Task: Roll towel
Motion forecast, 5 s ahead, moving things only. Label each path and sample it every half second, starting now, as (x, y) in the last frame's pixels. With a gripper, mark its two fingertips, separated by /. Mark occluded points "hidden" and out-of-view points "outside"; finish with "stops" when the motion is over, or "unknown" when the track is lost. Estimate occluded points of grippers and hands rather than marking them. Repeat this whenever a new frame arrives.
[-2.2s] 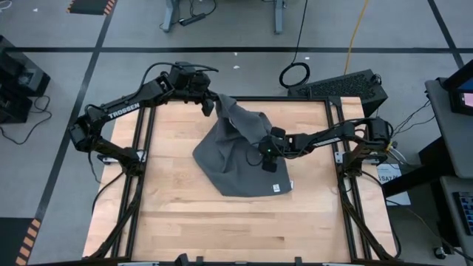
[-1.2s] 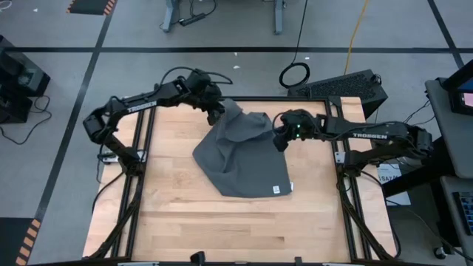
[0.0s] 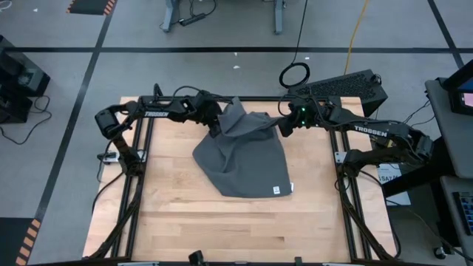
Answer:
gray towel: (242, 152) (243, 152) (243, 151) (243, 151) (243, 151) (244, 150) (245, 146) (245, 132) (235, 128) (220, 140) (212, 145)
robot's left gripper: (220, 119)/(222, 124) (225, 107)/(225, 107) (215, 118)/(216, 121) (217, 116)/(220, 124) (222, 117)/(224, 124) (221, 118)/(221, 119) (215, 93)/(216, 93) (199, 68)/(199, 68) (174, 102)/(174, 103) (151, 126)/(151, 126) (171, 57)/(171, 57)
robot's right gripper: (283, 118)/(283, 118) (285, 115)/(285, 115) (290, 107)/(290, 107) (290, 107)/(290, 107) (290, 107)/(290, 107) (289, 106)/(289, 106) (294, 82)/(294, 82) (302, 53)/(302, 53) (303, 72)/(303, 72) (335, 83)/(335, 83) (303, 47)/(303, 47)

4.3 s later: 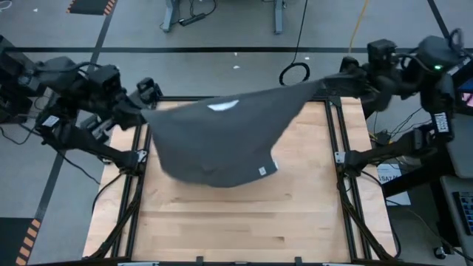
gray towel: (222, 135) (218, 148) (204, 141) (210, 140) (212, 140) stops
robot's left gripper: (160, 119)/(160, 119) (162, 63)/(162, 63) (201, 76)/(201, 76) (203, 72)/(203, 72) (204, 74)/(204, 74) (203, 75)/(203, 75) (203, 75)/(203, 75) (213, 80)/(213, 80) stops
robot's right gripper: (324, 80)/(324, 80) (321, 53)/(321, 53) (257, 106)/(258, 106) (233, 155)/(235, 149) (233, 146)/(236, 139) (228, 150)/(230, 143) (223, 134)/(227, 124) (217, 130)/(220, 120) (216, 129)/(219, 119) (215, 141)/(216, 134) (224, 154)/(225, 149)

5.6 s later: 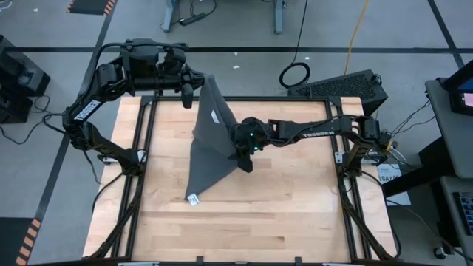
gray towel: (214, 142) (214, 141) (221, 126) (239, 88) (254, 92) (254, 121) (254, 151) (250, 148) (246, 123) (231, 101) (234, 115)
robot's left gripper: (211, 78)/(211, 78) (211, 78)/(211, 78) (213, 56)/(213, 56) (197, 13)/(197, 13) (206, 46)/(206, 46) (153, 69)/(153, 69) (203, 77)/(203, 77) (212, 79)/(213, 79) (215, 66)/(215, 66) (199, 64)/(199, 64) (172, 60)/(172, 60)
robot's right gripper: (228, 157)/(228, 153) (231, 156)/(231, 155) (254, 122)/(254, 122) (282, 42)/(282, 42) (289, 50)/(289, 50) (311, 83)/(311, 83) (298, 80)/(298, 80) (275, 72)/(275, 72) (261, 56)/(261, 56) (279, 50)/(279, 50) (286, 69)/(286, 69)

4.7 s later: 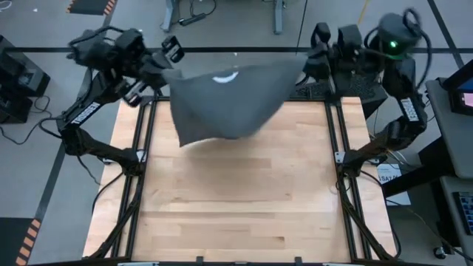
gray towel: (231, 100) (236, 125) (238, 147) (249, 134) (251, 136) (251, 132) (252, 132) (252, 135) (252, 139) (252, 144) (250, 150)
robot's left gripper: (179, 74)/(179, 74) (183, 39)/(183, 39) (213, 70)/(213, 70) (229, 94)/(229, 94) (241, 100)/(241, 100) (230, 60)/(230, 60) (226, 67)/(226, 67) (228, 70)/(228, 70) (228, 89)/(228, 89) (230, 119)/(230, 119) (220, 156)/(220, 156)
robot's right gripper: (290, 62)/(290, 62) (278, 59)/(278, 59) (271, 69)/(271, 69) (280, 58)/(280, 58) (281, 57)/(281, 57) (287, 55)/(287, 55) (275, 60)/(275, 60) (279, 71)/(280, 70) (274, 87)/(276, 85) (269, 96)/(271, 91) (256, 106)/(258, 101)

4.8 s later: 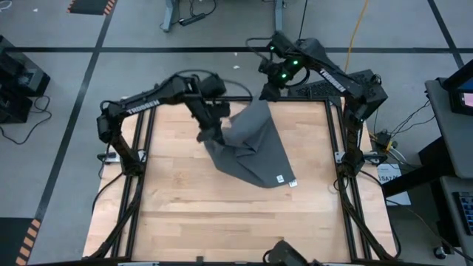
gray towel: (251, 148) (248, 152) (246, 156) (246, 157) (246, 157) (247, 161) (248, 164) (249, 167) (250, 168) stops
robot's left gripper: (224, 145)/(224, 145) (224, 159)/(224, 159) (223, 155)/(223, 155) (224, 140)/(224, 140) (223, 136)/(223, 136) (223, 133)/(223, 133) (236, 83)/(236, 84) (211, 160)/(211, 160) (218, 169)/(218, 169) (225, 167)/(225, 167) (225, 165)/(225, 165)
robot's right gripper: (260, 100)/(262, 95) (254, 102)/(258, 99) (274, 144)/(279, 140) (288, 172)/(295, 169) (293, 179)/(300, 176) (293, 186)/(293, 186) (296, 201)/(296, 201) (295, 198)/(296, 197) (280, 166)/(285, 168) (257, 117)/(261, 116) (257, 123)/(261, 120)

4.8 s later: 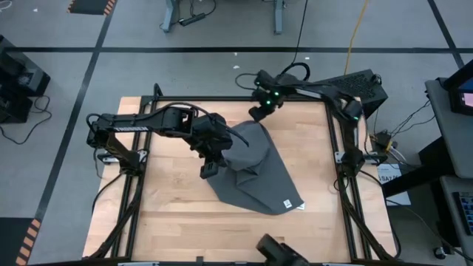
gray towel: (251, 171) (251, 171) (251, 171) (259, 158) (269, 159) (271, 164) (274, 168) stops
robot's left gripper: (225, 165)/(225, 165) (225, 163)/(225, 163) (226, 159)/(226, 159) (213, 138)/(213, 138) (219, 124)/(219, 124) (223, 143)/(223, 143) (230, 144)/(230, 144) stops
robot's right gripper: (256, 120)/(260, 118) (255, 121)/(259, 118) (258, 121)/(258, 121) (269, 111)/(269, 111) (291, 137)/(291, 137) (299, 179)/(300, 177) (268, 152)/(272, 141) (257, 150)/(260, 139) (257, 151)/(259, 143) (258, 147)/(258, 146) (252, 147)/(255, 140)

